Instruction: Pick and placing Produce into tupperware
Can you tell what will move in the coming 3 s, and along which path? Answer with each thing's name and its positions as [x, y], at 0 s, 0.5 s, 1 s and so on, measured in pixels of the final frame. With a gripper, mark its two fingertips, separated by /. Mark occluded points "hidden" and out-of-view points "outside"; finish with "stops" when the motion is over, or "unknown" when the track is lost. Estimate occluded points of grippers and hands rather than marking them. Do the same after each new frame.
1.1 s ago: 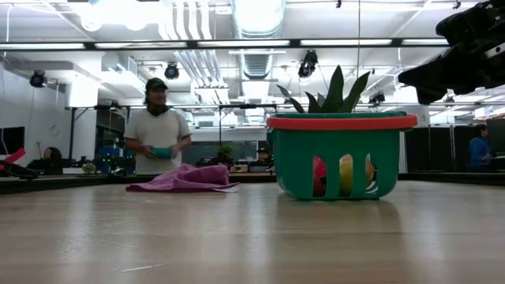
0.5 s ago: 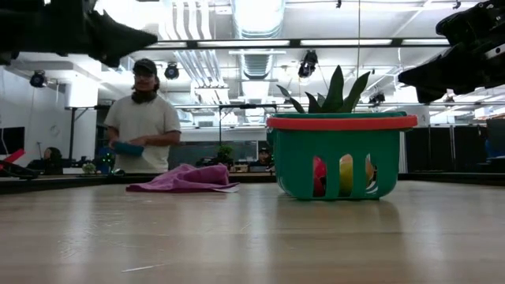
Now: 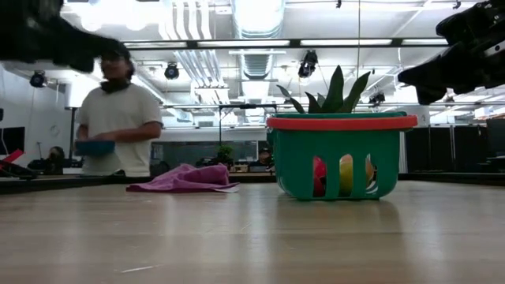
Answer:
robot's left gripper: [117, 41]/[117, 41] [113, 67]/[113, 67] [113, 69]/[113, 69] stops

